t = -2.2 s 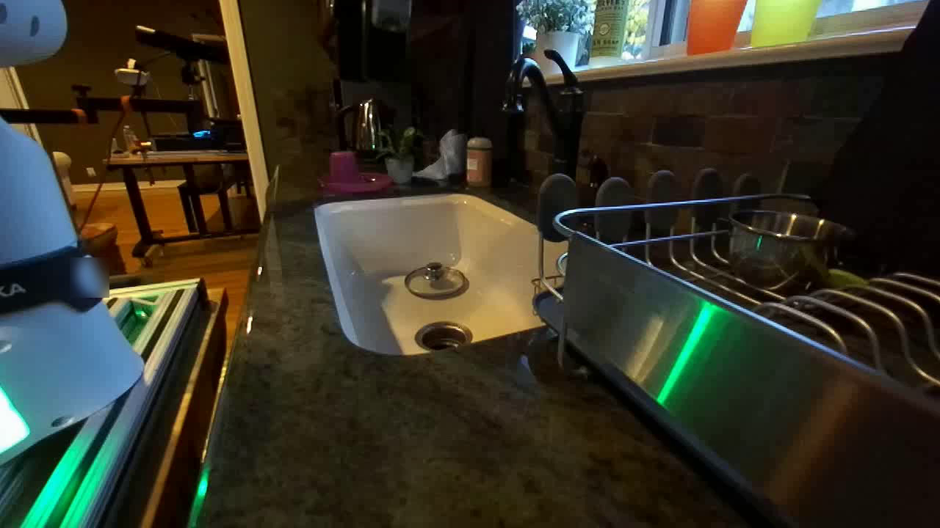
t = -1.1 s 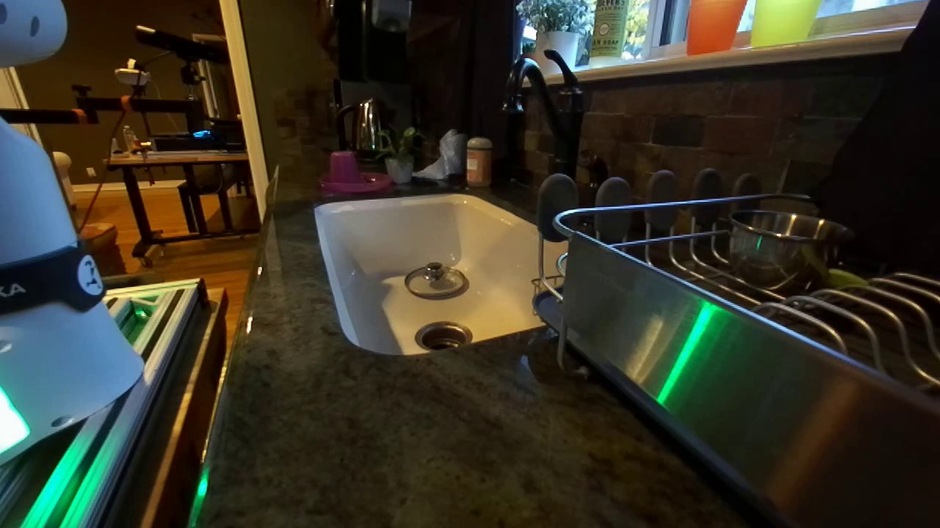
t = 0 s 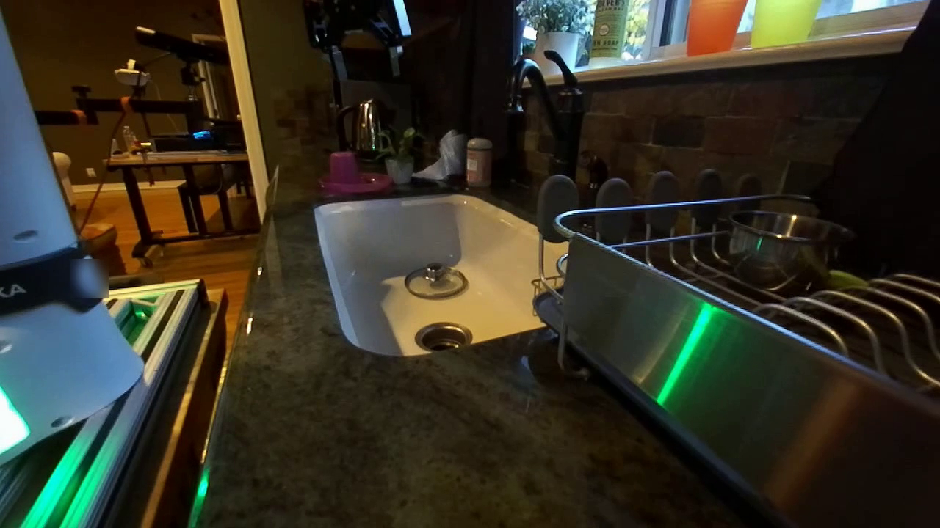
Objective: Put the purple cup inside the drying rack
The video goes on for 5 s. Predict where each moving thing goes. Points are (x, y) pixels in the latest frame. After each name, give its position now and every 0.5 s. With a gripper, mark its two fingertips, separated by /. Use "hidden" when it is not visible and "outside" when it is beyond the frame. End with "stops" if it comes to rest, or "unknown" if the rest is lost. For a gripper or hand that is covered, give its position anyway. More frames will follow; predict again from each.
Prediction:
black robot gripper: (344, 81)/(397, 76) (352, 84)/(405, 80) (332, 128)/(377, 127) (330, 144)/(374, 143) (328, 148)/(372, 148) (327, 153)/(370, 153) (334, 155)/(377, 155) (333, 154)/(376, 154) (333, 152)/(374, 151) (326, 149)/(359, 150) (322, 153)/(347, 155)

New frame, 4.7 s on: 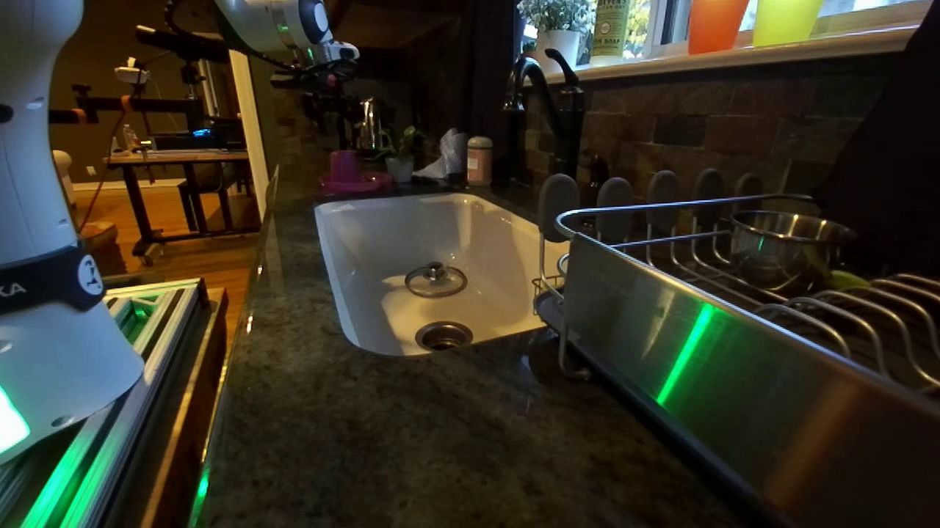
purple cup: (344, 167) (344, 167) (344, 167) (344, 167) (344, 167) (344, 167) (344, 167) (344, 167) (344, 167) (337, 136) (330, 106)
black robot gripper: (320, 148)/(350, 150) (323, 155)/(345, 158) (328, 153)/(348, 156) (332, 150)/(351, 153) (336, 147)/(351, 150) (338, 148)/(350, 151) (341, 157)/(352, 161) (339, 163)/(352, 167) (339, 163)/(351, 167) (330, 129)/(341, 133) (322, 95)/(331, 99)

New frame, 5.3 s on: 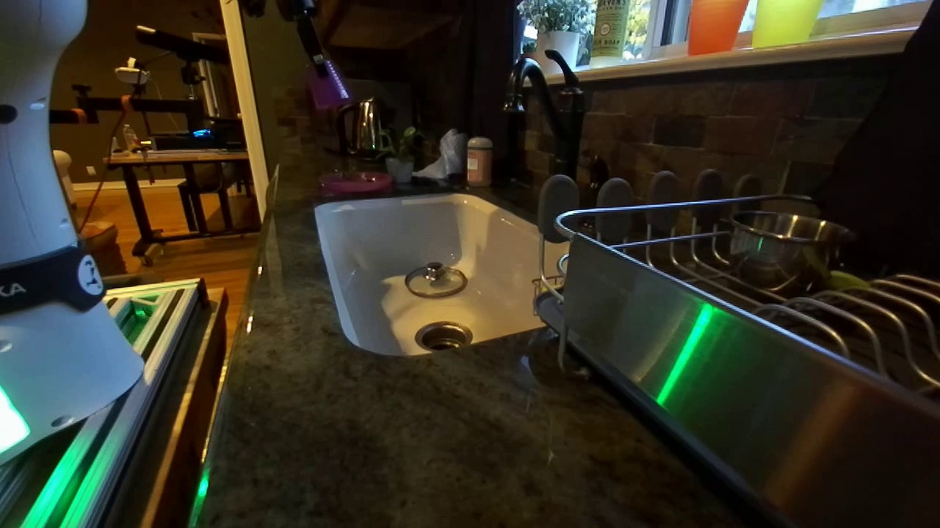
purple cup: (326, 85) (336, 59) hidden hidden hidden hidden hidden hidden hidden hidden hidden
black robot gripper: (316, 72)/(325, 76) (322, 45)/(329, 48) outside outside outside outside outside outside outside outside outside

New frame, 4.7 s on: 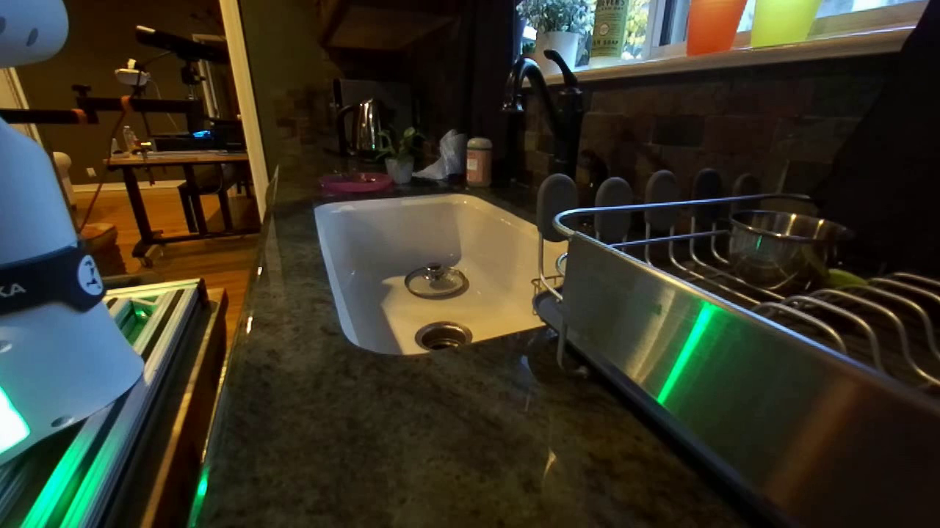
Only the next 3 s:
purple cup: hidden hidden (817, 43) (754, 132) (726, 174) (741, 189) (740, 212)
black robot gripper: outside outside (755, 28)/(890, 6) (704, 122)/(817, 107) (677, 162)/(788, 155) (689, 178)/(803, 172) (689, 201)/(799, 193)

